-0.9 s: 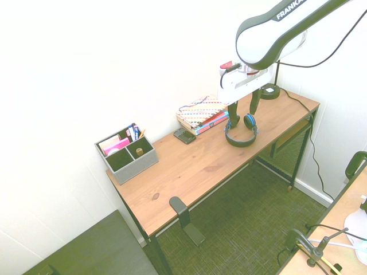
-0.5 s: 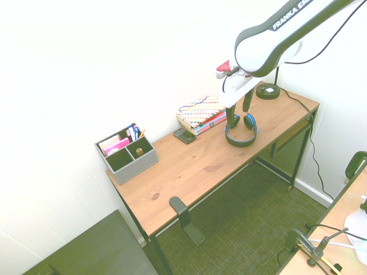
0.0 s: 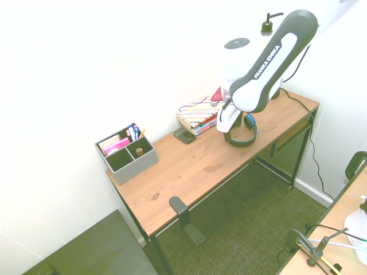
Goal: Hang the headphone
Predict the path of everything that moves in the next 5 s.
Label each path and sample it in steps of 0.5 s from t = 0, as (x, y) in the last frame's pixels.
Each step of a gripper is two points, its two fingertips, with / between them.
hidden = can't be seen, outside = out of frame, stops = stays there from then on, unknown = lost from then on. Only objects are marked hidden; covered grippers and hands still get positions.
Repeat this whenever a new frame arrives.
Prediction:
black and blue headphones: (241, 131) (241, 131) (241, 131) (241, 131) (244, 129) (252, 126) (262, 121) (265, 144) (243, 191) (224, 228) (214, 230)
robot gripper: (228, 142)/(238, 127) (227, 149)/(236, 134) (228, 151)/(237, 137) (231, 147)/(238, 139) (236, 143)/(240, 139) (240, 138)/(243, 135) (247, 131)/(250, 127) (246, 154)/(250, 150) (222, 198)/(226, 195) (201, 234)/(205, 231) (191, 236)/(195, 232)

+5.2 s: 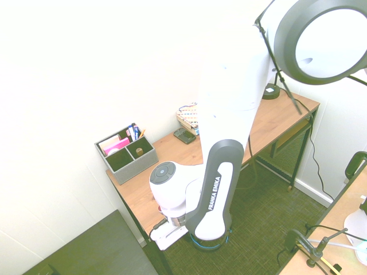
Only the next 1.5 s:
black and blue headphones: (210, 230) (209, 233) (205, 237) (202, 239)
robot gripper: (187, 237)/(191, 233) (182, 239)/(195, 229) (182, 235)/(201, 221) (185, 230)/(205, 215)

